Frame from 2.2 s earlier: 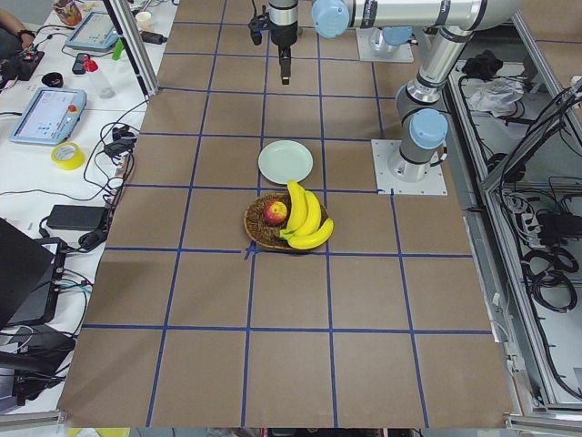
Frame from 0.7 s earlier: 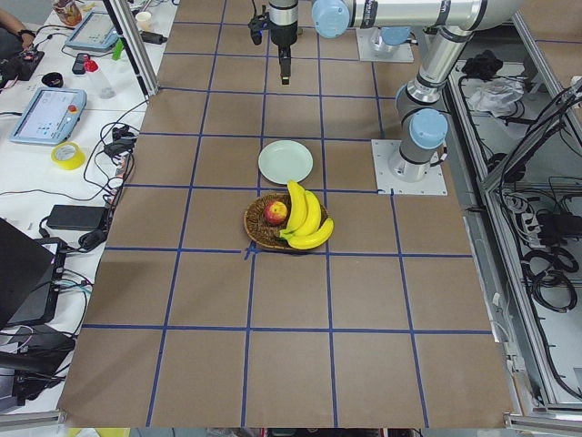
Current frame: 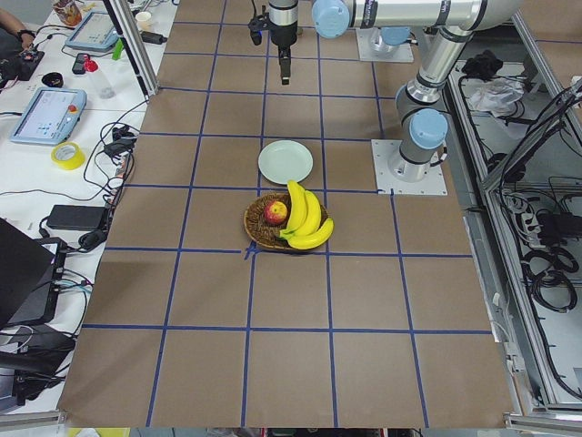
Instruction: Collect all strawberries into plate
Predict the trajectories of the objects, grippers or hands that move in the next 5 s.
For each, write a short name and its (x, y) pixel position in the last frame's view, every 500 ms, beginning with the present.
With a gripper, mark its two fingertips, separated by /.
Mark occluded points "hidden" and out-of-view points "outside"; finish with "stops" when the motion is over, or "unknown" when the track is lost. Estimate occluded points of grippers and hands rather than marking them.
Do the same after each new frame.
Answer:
robot's right gripper: outside outside (277, 17)/(278, 6) (273, 55)/(273, 43) (283, 73)/(283, 61) (284, 79)/(286, 68) (285, 78)/(286, 73) (282, 78)/(284, 74) (288, 97)/(289, 92) (292, 110)/(293, 105) (288, 104)/(290, 92)

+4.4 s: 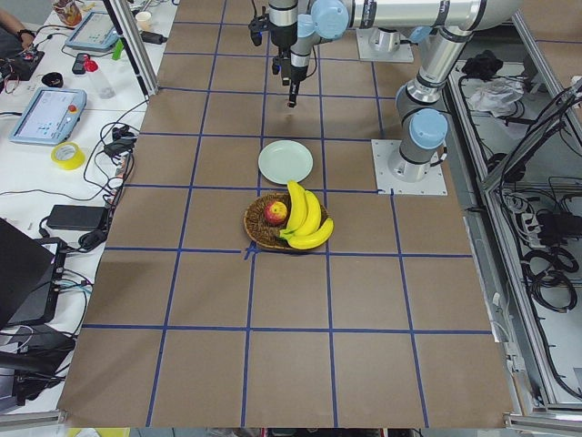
robot's right gripper: (292, 108)/(293, 104) (290, 108)/(292, 98) (281, 73)/(282, 61) (279, 42)/(280, 30) (282, 38)/(283, 27) (283, 42)/(284, 33) (283, 45)/(283, 37) (283, 43)/(283, 38) (273, 42)/(273, 38) (276, 72)/(276, 67) (282, 102)/(282, 97)

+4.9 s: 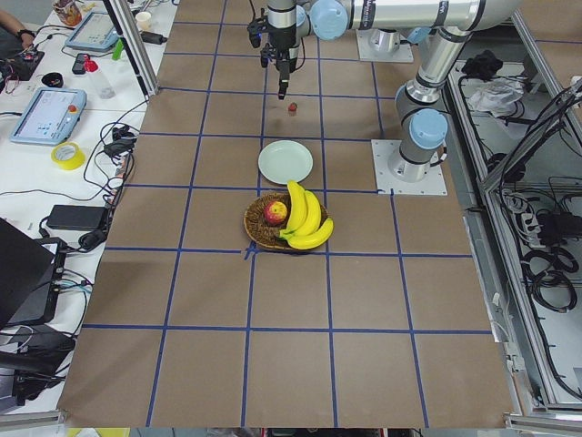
red strawberry: (282, 96) (282, 103) (283, 109) stops
robot's right gripper: (282, 99)/(282, 94) (284, 113)/(285, 108) (284, 116)/(285, 109) (277, 88)/(280, 74) (272, 37)/(274, 24) (283, 27)/(289, 16) (289, 38)/(297, 28) (293, 35)/(302, 24) (297, 38)/(304, 28) (298, 38)/(301, 33) (295, 35)/(298, 31)

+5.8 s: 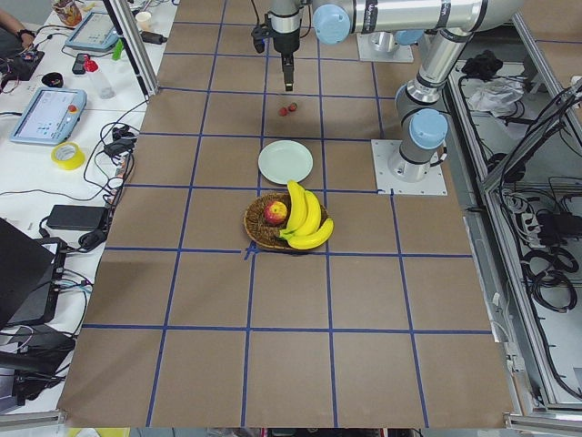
robot's left gripper: (289, 92)/(288, 74) (289, 92)/(288, 74) (289, 93)/(288, 76) (289, 93)/(288, 76) (289, 92)/(288, 76) (289, 92)/(288, 75) (288, 93)/(286, 76) (282, 94)/(280, 76) (276, 101)/(271, 83) (278, 102)/(271, 86) (282, 113)/(274, 98)
robot's right gripper: (287, 61)/(288, 57) (286, 94)/(287, 90) (284, 104)/(285, 100) (283, 105)/(283, 101) (284, 106)/(285, 99) (282, 101)/(283, 91) (276, 56)/(278, 45) outside outside outside outside

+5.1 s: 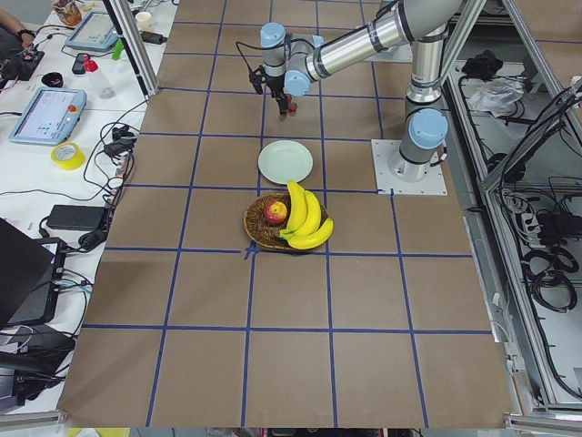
red strawberry: (283, 112) (283, 112) (283, 112) (283, 112) (281, 111) (276, 110) (269, 123) (273, 143) (280, 158) (281, 167) (281, 174)
robot's left gripper: (283, 114)/(275, 99) (283, 119)/(275, 104) (283, 121)/(275, 107) (282, 119)/(278, 111) (281, 117)/(278, 113) (273, 116)/(272, 111) (265, 126)/(264, 122) (272, 155)/(271, 150) (277, 165)/(276, 160) (277, 168)/(276, 159) (271, 156)/(267, 137)

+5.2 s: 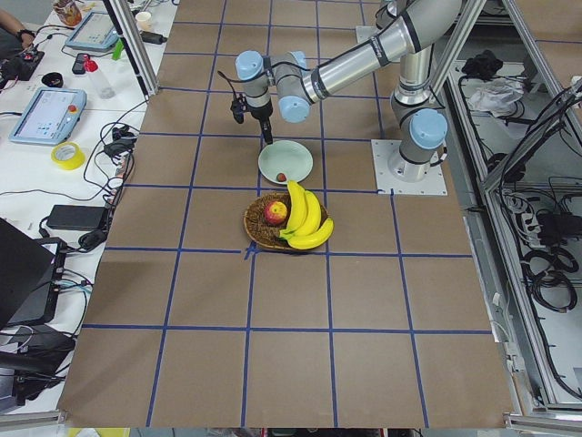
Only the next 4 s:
red strawberry: hidden hidden (293, 107) (293, 107) (291, 107) (286, 109) (285, 125) (283, 142) (282, 157)
robot's left gripper: (271, 139)/(267, 121) (280, 115)/(276, 99) (289, 117)/(285, 99) (295, 118)/(291, 100) (296, 115)/(293, 106) (286, 112)/(285, 107) (273, 128)/(272, 122) (281, 154)/(280, 148) (284, 159)/(282, 150)

